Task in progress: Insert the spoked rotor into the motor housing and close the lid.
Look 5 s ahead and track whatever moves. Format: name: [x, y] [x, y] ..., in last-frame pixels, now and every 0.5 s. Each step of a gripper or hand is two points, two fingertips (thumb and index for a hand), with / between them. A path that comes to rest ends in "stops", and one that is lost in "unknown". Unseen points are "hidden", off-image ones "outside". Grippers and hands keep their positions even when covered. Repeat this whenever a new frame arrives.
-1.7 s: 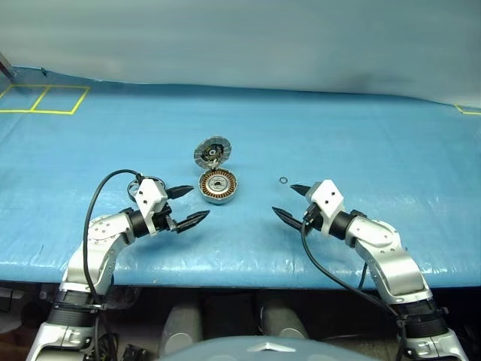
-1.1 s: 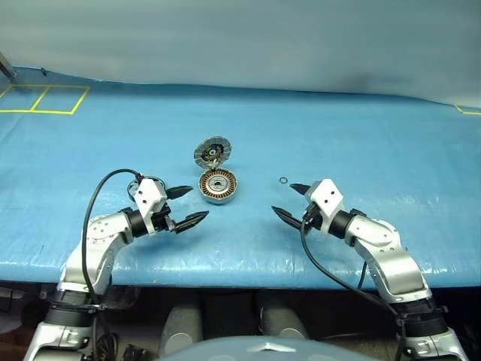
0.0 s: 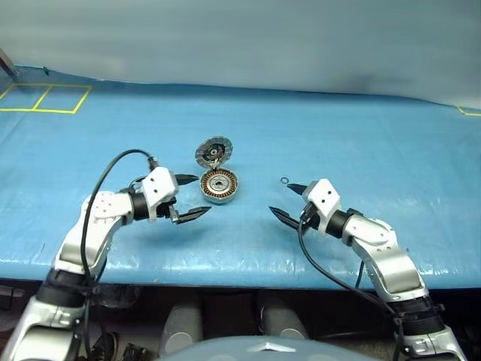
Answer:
left gripper: [199, 178]/[212, 208] [204, 176]/[204, 204] [209, 175]/[197, 201] [214, 174]/[192, 198] [215, 177]/[194, 198] [216, 178]/[195, 199] [215, 178]/[193, 199] [219, 175]/[197, 196] [222, 173]/[201, 193] [222, 177]/[202, 197] [221, 180]/[204, 199]
right gripper: [286, 185]/[268, 206] [286, 189]/[270, 211] [286, 193]/[271, 216] stops

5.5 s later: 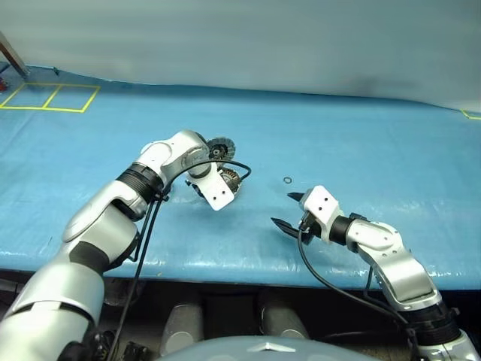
motor housing with copper windings: [222, 186] [228, 189] [241, 198] [242, 204] [243, 208] [241, 209] stops
round metal motor lid: [218, 152] [226, 154] [243, 161] [246, 168] [248, 172] [245, 173] [242, 173] stops
small dark washer: [284, 180] [284, 180] [284, 180] [284, 180] [284, 180] [284, 180] [284, 180] [284, 180] [283, 179] [280, 178] [280, 190]
left gripper: [220, 183]/[207, 196] [226, 186]/[211, 196] [238, 196]/[223, 204] [240, 201]/[222, 210] [243, 199]/[218, 211] [240, 197]/[226, 217] [236, 195]/[235, 223] [231, 193]/[239, 224] [225, 192]/[239, 220] [222, 198]/[237, 224] [219, 201]/[233, 228]
right gripper: [287, 194]/[271, 217] [292, 195]/[275, 217] [294, 202]/[275, 223] [294, 202]/[275, 223] [295, 200]/[275, 220] [296, 195]/[276, 213] [298, 190]/[277, 206] [297, 184]/[276, 197] [292, 178]/[273, 186] [286, 174]/[274, 179] [282, 188]/[276, 191]
human hand: outside outside outside outside outside outside outside outside [1, 247]/[6, 240] [1, 233]/[4, 220] outside

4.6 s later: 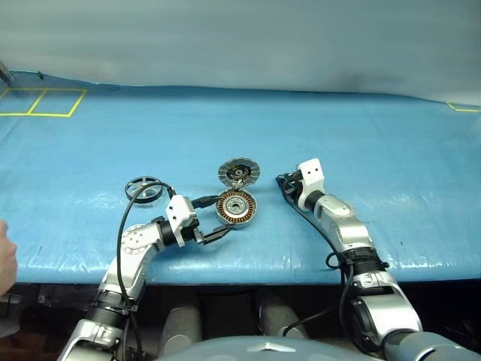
small dark washer: [280, 178] [280, 193] [255, 199] [240, 204] [235, 207] stops
left gripper: [222, 198]/[237, 224] [219, 202]/[232, 229] [221, 206]/[232, 233] [218, 203]/[230, 231] [215, 199]/[229, 227] stops
right gripper: [283, 175]/[276, 178] [282, 191]/[277, 194] [257, 195]/[252, 201] [242, 200]/[237, 207] [236, 202]/[232, 208] [235, 201]/[230, 208] [236, 201]/[231, 208] [237, 199]/[228, 211] [237, 198]/[230, 207] [236, 198]/[233, 201] [237, 199]/[234, 202]

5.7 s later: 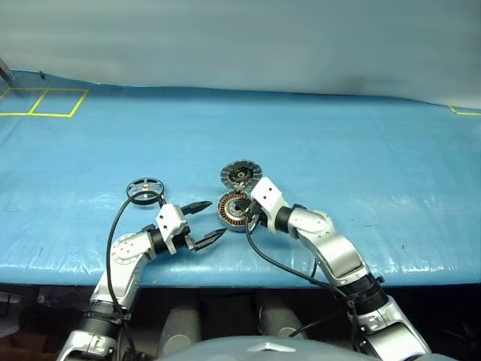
left gripper: [213, 202]/[227, 229] [213, 202]/[227, 229] [213, 202]/[226, 229] [213, 202]/[226, 229] [192, 187]/[208, 210] [169, 176]/[183, 201] [139, 170]/[143, 196] [142, 177]/[134, 200] [148, 168]/[138, 189] [152, 174]/[142, 191] [150, 181]/[142, 196]
right gripper: [238, 201]/[234, 203] [241, 202]/[238, 205] [244, 205]/[241, 207] [244, 205]/[241, 208] [232, 205]/[229, 208] [230, 207]/[228, 210] [228, 211]/[226, 214] [228, 217]/[227, 220] [231, 218]/[230, 221] stops

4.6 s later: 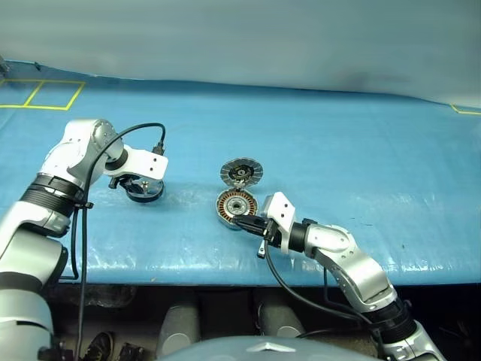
spoked rotor: [145, 190] [145, 190] [145, 190] [147, 191] [157, 187] [178, 185] [203, 187] [220, 189] [232, 192] [238, 197] [237, 197]
left gripper: [153, 176]/[143, 193] [149, 183]/[142, 196] [149, 184]/[143, 198] [151, 184]/[146, 197] [159, 180]/[154, 195] [178, 176]/[174, 195] [203, 178]/[198, 197] [219, 179]/[212, 199] [231, 182]/[223, 201] [238, 186]/[230, 205] [237, 186]/[229, 205]
right gripper: [233, 217]/[232, 220] [233, 217]/[232, 220] [233, 216]/[232, 219] [234, 214]/[232, 217] [240, 210]/[239, 213] [254, 206]/[252, 209] [257, 212]/[256, 215] [260, 215]/[259, 218] [262, 217]/[260, 220] [264, 217]/[263, 220] [266, 217]/[265, 219]

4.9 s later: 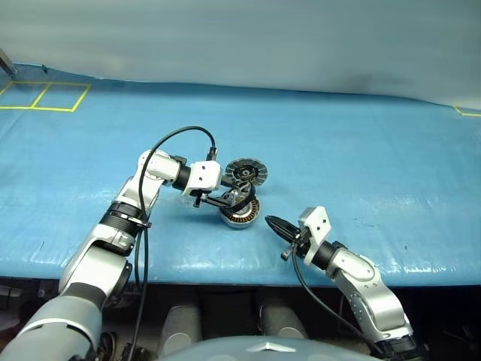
round metal motor lid: [246, 172] [246, 172] [246, 172] [246, 172] [246, 172] [245, 172] [243, 173] [241, 180] [236, 205] stops
left gripper: [238, 186]/[229, 205] [236, 185]/[228, 204] [235, 183]/[228, 204] [236, 179]/[228, 209] [231, 183]/[227, 212] [224, 191]/[226, 218] [222, 190]/[230, 215] [210, 192]/[219, 217] [201, 191]/[211, 216] [204, 196]/[214, 220] [205, 199]/[216, 223]
right gripper: [266, 217]/[265, 219] [266, 216]/[265, 219] [266, 216]/[265, 218] [266, 215]/[264, 217] [268, 211]/[267, 213] [274, 191]/[272, 194] [270, 164]/[268, 166] [243, 164]/[242, 167] [233, 192]/[233, 195] [228, 196]/[227, 199] [236, 193]/[228, 202]

